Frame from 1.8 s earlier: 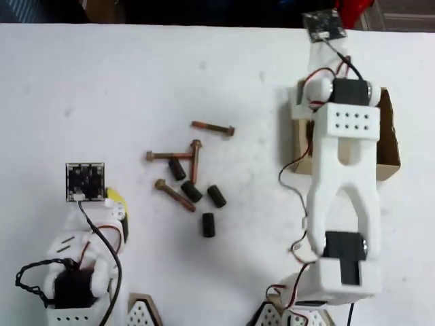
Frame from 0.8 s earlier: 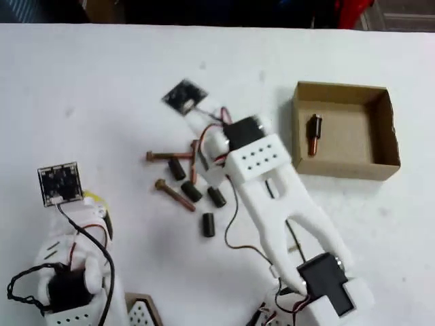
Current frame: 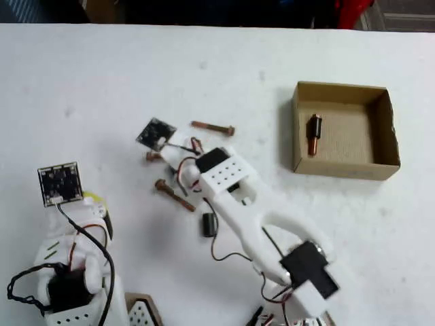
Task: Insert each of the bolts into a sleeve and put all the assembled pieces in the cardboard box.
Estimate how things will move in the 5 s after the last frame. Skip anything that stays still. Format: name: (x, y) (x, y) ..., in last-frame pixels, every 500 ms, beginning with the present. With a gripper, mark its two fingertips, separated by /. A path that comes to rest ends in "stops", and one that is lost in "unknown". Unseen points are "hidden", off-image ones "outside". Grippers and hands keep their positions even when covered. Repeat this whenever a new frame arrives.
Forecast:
black sleeve: hidden hidden hidden hidden hidden hidden hidden hidden (275, 175) (283, 175) (296, 173)
left gripper: (80, 193)/(85, 191) (80, 193)/(85, 191) (80, 193)/(85, 191) (80, 193)/(85, 191) (80, 193)/(85, 191) (91, 194)/(96, 193) (110, 197)/(116, 197) (106, 192)/(111, 192) (114, 170)/(121, 171) (150, 156)/(165, 161) (177, 144)/(196, 153)
right gripper: (186, 188)/(202, 175) (185, 194)/(201, 181) (191, 189)/(207, 177) (202, 177)/(216, 167) (213, 164)/(225, 157) (231, 168)/(243, 161) (253, 182)/(266, 176) (259, 182)/(273, 177) (268, 179)/(283, 175) (277, 178)/(291, 175) (290, 175)/(304, 174)

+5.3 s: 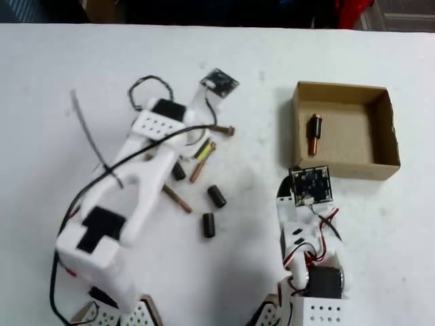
black sleeve: (295, 174) (295, 174) (295, 174) (290, 174) (288, 175) (273, 173) (249, 170) (238, 162) (234, 158) (229, 160) (223, 162)
copper bolt: (203, 162) (203, 162) (203, 162) (200, 161) (200, 160) (195, 143) (197, 126) (198, 111) (200, 108) (204, 113) (208, 118)
black sleeve: (177, 168) hidden hidden (158, 168) (158, 168) hidden (158, 168) hidden hidden hidden hidden
left gripper: (190, 141)/(209, 151) (203, 145)/(222, 158) (202, 147)/(220, 159) (202, 151)/(213, 159) (204, 150)/(212, 157) (198, 132)/(208, 137) (196, 118)/(206, 122) (192, 107)/(204, 110) (193, 106)/(205, 108) (196, 111)/(211, 113) (200, 115)/(216, 118)
right gripper: (288, 177)/(302, 175) (288, 177)/(302, 175) (288, 177)/(302, 175) (284, 178)/(298, 175) (282, 178)/(296, 176) (266, 175)/(280, 172) (241, 172)/(256, 166) (229, 162)/(245, 156) (225, 157)/(241, 152) (220, 160)/(236, 154) (214, 162)/(230, 155)

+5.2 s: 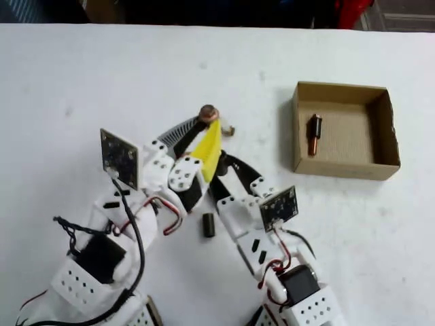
black sleeve: (221, 163) (221, 163) (221, 163) hidden hidden (226, 162) (243, 158) (254, 160) (279, 159) (310, 152) (340, 137)
copper bolt: (209, 120) (211, 122) (213, 130) (215, 141) (217, 153) (225, 165) (244, 159) (254, 161) (279, 161) (310, 154) (339, 142)
left gripper: (202, 117)/(218, 120) (204, 120)/(220, 122) (206, 128)/(221, 130) (208, 136)/(224, 139) (209, 141)/(226, 145) (197, 129)/(222, 136) (169, 120)/(186, 123) (137, 135)/(141, 136) (118, 151)/(122, 152) (124, 166)/(128, 166) (119, 180)/(124, 180)
right gripper: (212, 163)/(228, 156) (212, 163)/(228, 156) (212, 163)/(228, 156) (212, 164)/(228, 157) (213, 164)/(229, 157) (218, 161)/(234, 155) (234, 154)/(251, 149) (245, 156)/(262, 152) (270, 156)/(287, 153) (301, 151)/(319, 150) (332, 138)/(348, 139)

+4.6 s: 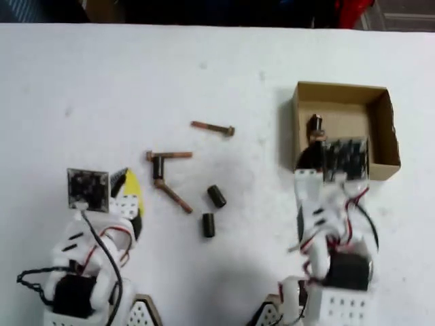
black sleeve: (316, 151) (346, 134) hidden hidden hidden hidden hidden hidden (343, 130) stops
copper bolt: (316, 153) (345, 139) hidden hidden hidden hidden hidden hidden (343, 137) stops
left gripper: (126, 168)/(130, 169) (118, 183)/(122, 183) (115, 188)/(120, 188) (113, 194)/(119, 193) (113, 194)/(118, 194) (113, 194)/(118, 193) (113, 194)/(118, 193) (107, 196)/(113, 195) (103, 197)/(109, 196) (101, 201)/(106, 199) (91, 204)/(97, 202)
right gripper: (307, 150)/(325, 149) (338, 134)/(354, 136) (337, 132)/(353, 134) (337, 130)/(352, 132) (334, 127)/(352, 128) (330, 124)/(351, 125) (320, 117)/(342, 116) (270, 130)/(294, 124) (224, 153)/(246, 140) (200, 182)/(218, 167) (185, 198)/(202, 182)

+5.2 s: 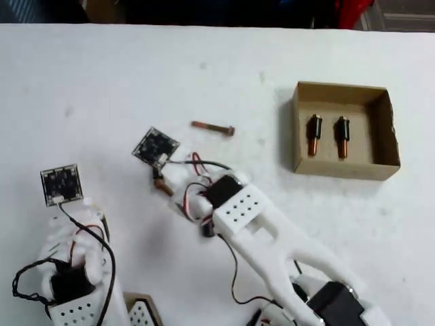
left gripper: (86, 204)/(92, 203) (86, 204)/(92, 203) (86, 204)/(92, 203) (86, 204)/(92, 203) (86, 204)/(92, 203) (86, 204)/(92, 203) (86, 204)/(92, 203) (86, 204)/(92, 203) (90, 204)/(96, 203) (100, 204)/(105, 203) (105, 204)/(111, 203)
right gripper: (181, 200)/(198, 185) (209, 189)/(228, 175) (207, 194)/(225, 181) (205, 200)/(223, 187) (207, 200)/(224, 189) (210, 199)/(226, 189) (219, 190)/(234, 181) (229, 181)/(242, 174) (237, 174)/(250, 168) (243, 180)/(257, 173) (252, 191)/(265, 184)

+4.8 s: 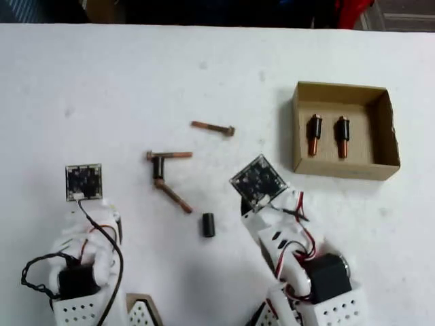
left gripper: (105, 204)/(111, 203) (105, 204)/(110, 203) (82, 188)/(88, 187) (88, 178)/(99, 177) (113, 171)/(131, 171) (134, 165)/(155, 173) (148, 161)/(163, 184) (153, 157)/(170, 182) (158, 153)/(177, 181) (160, 151)/(179, 180) (160, 151)/(176, 182)
right gripper: (247, 193)/(260, 185) (259, 188)/(273, 182) (261, 185)/(275, 180) (265, 181)/(280, 177) (270, 177)/(285, 173) stops

